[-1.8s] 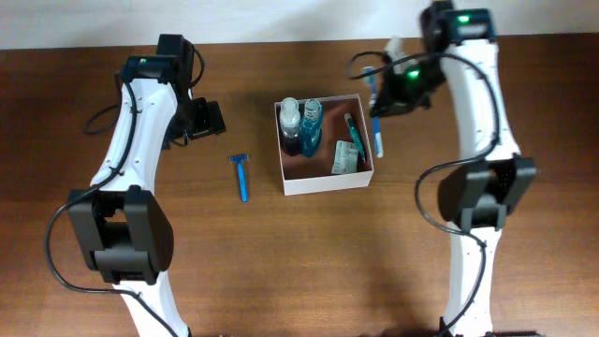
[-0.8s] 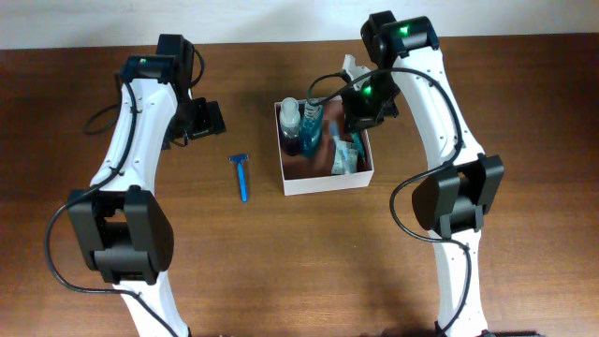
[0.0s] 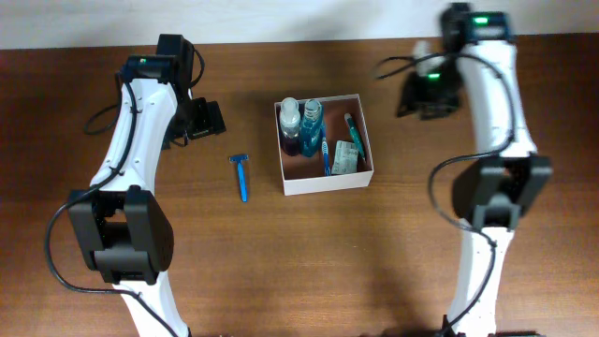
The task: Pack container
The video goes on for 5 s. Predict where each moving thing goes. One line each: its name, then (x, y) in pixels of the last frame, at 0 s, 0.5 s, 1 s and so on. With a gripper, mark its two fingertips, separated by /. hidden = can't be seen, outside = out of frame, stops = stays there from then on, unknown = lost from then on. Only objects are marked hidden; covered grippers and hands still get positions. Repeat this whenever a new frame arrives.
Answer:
robot's left gripper: (173, 147)/(216, 134) (173, 147)/(216, 134) (173, 142)/(217, 128) (188, 142)/(230, 127) (213, 159)/(258, 153) (215, 180)/(257, 172) (218, 188)/(259, 179) (221, 181)/(260, 173) (221, 182)/(258, 174) (233, 180)/(241, 178) (234, 184)/(237, 183)
robot's right gripper: (403, 114)/(424, 118) (443, 119)/(485, 129) (450, 120)/(492, 130) stops

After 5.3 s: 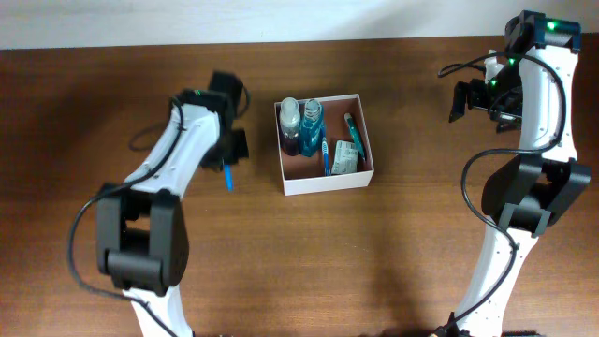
blue razor: (226, 166) (218, 84) hidden hidden (336, 136) (328, 139) stops
robot's left gripper: (225, 161)/(228, 160) (238, 70)/(243, 70) (345, 77)/(349, 78) (349, 114)/(353, 116) (337, 115)/(362, 125) (320, 115)/(364, 133) (261, 131)/(314, 155) (245, 155)/(298, 181) (265, 134)/(317, 158) (239, 163)/(286, 183) (209, 195)/(254, 216)

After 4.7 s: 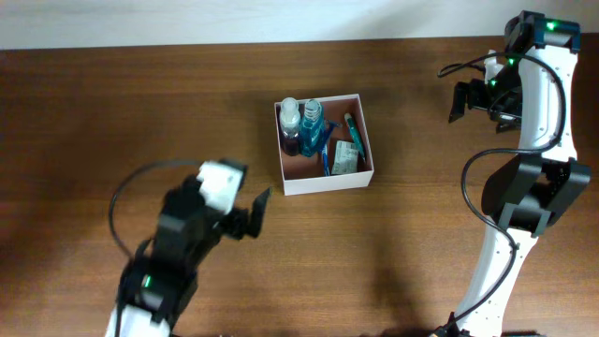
robot's left gripper: (220, 175)/(266, 193) (209, 196)/(254, 219) (188, 196)/(238, 217) (190, 206)/(238, 223) stops
robot's right gripper: (451, 120)/(493, 130) (450, 120)/(493, 130) (450, 120)/(493, 130) (450, 120)/(493, 130) (450, 120)/(493, 129) (450, 120)/(493, 129) (449, 120)/(492, 129) (403, 103)/(450, 101) (398, 114)/(452, 103) (406, 175)/(459, 161) (398, 213)/(445, 199)

